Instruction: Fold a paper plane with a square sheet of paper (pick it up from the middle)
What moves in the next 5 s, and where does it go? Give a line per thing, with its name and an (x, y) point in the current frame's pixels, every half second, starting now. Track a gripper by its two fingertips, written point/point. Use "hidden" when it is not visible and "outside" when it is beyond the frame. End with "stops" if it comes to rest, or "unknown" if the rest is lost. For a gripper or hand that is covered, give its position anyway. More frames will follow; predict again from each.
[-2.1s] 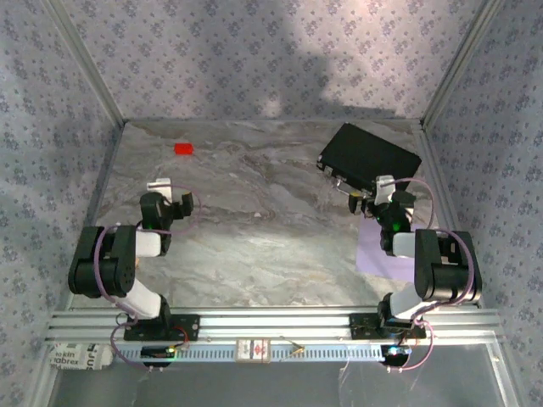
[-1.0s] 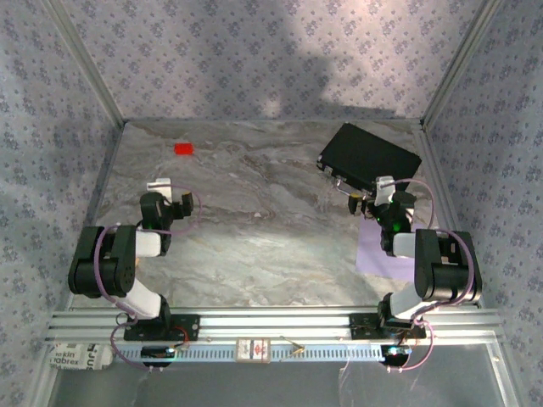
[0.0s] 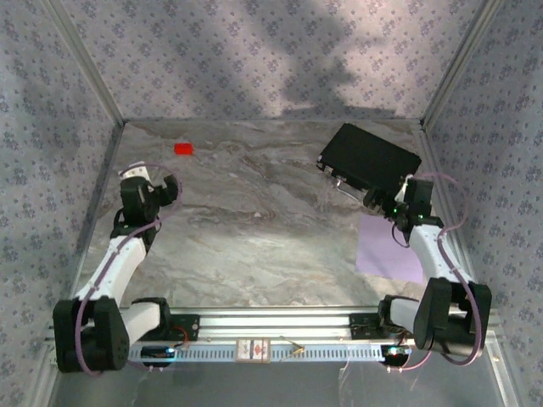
purple square paper sheet: (390, 247) (390, 247) (386, 246) (361, 240) (326, 236) (323, 236) (309, 237) (295, 237) (290, 237) (272, 237) (272, 237)
robot's left gripper: (141, 188)/(170, 177) (165, 199)/(190, 189) (186, 204)/(210, 197) (191, 206)/(214, 199) (200, 210)/(223, 204) (231, 223)/(254, 220) (229, 216)/(253, 214) (209, 215)/(236, 213) (207, 219)/(232, 214) (207, 217)/(232, 213) (230, 225)/(253, 221)
robot's right gripper: (370, 197)/(394, 210) (367, 221)/(388, 240) (359, 226)/(379, 244) (331, 225)/(351, 240) (299, 215)/(317, 231) (310, 212)/(330, 226) (291, 214)/(310, 230) (285, 212)/(303, 229) (285, 216)/(305, 231) (261, 214)/(281, 227) (293, 191)/(318, 205)

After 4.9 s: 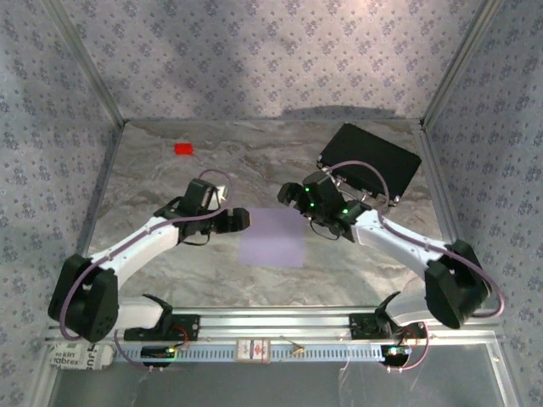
robot's left gripper: (224, 224)/(247, 221) (248, 228)/(273, 226) (254, 230)/(282, 231) (257, 232)/(286, 235) stops
robot's right gripper: (284, 194)/(308, 208) (314, 203)/(337, 218) (312, 207)/(335, 220) (317, 210)/(340, 223) (319, 212)/(341, 225) (320, 213)/(342, 228) stops

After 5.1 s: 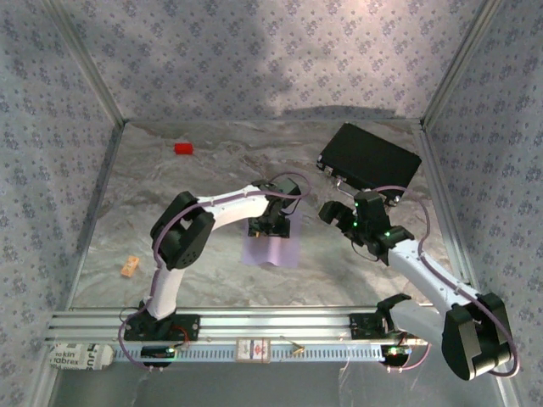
purple square paper sheet: (273, 237) (278, 234) (285, 225) (285, 218) (281, 224) (278, 228) (276, 230) (273, 230) stops
robot's left gripper: (260, 236)/(281, 237) (269, 233)/(281, 233) (276, 223)/(284, 220) (280, 220)/(286, 215) (274, 227)/(281, 222) (267, 234)/(278, 228) (259, 230)/(272, 225) (257, 229)/(269, 225) (256, 232)/(267, 228) stops
robot's right gripper: (324, 212)/(346, 227) (325, 209)/(347, 225) (327, 207)/(349, 222) (324, 207)/(342, 219) (307, 211)/(323, 220) (303, 212)/(319, 221) (300, 214)/(317, 223) (298, 214)/(316, 223) stops

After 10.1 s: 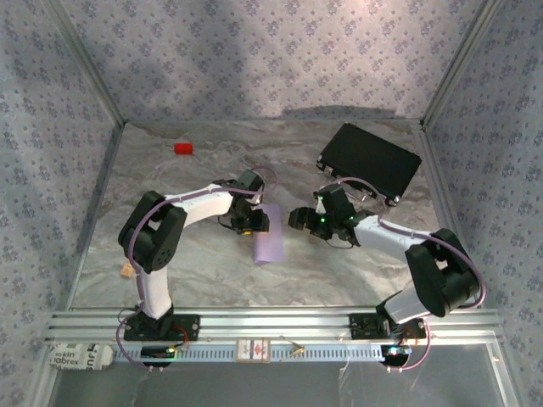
robot's left gripper: (252, 232)/(264, 231) (252, 232)/(264, 231) (252, 232)/(263, 231) (252, 232)/(263, 232) (252, 232)/(263, 232) (252, 232)/(264, 232) (252, 233)/(264, 232) (251, 230)/(265, 228) (263, 217)/(263, 217) (266, 228)/(266, 228) (259, 234)/(259, 234)
robot's right gripper: (290, 221)/(307, 228) (283, 229)/(286, 230) (286, 224)/(290, 225) (288, 222)/(292, 223) (287, 223)/(291, 225) (277, 226)/(277, 226) (273, 231)/(273, 231) (276, 232)/(277, 232) stops

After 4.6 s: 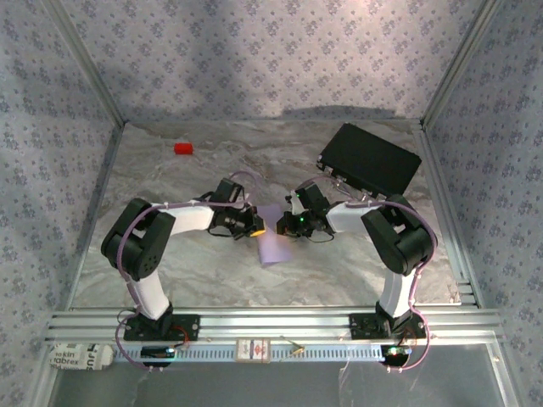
robot's left gripper: (264, 230)/(264, 230) (259, 234)/(259, 233) (261, 221)/(261, 221) (258, 222)/(258, 222) (258, 217)/(258, 217) (257, 215)/(257, 215) (252, 211)/(252, 211) (252, 206)/(252, 206) (251, 203)/(251, 203) (246, 195)/(247, 194) (265, 226)/(265, 226)

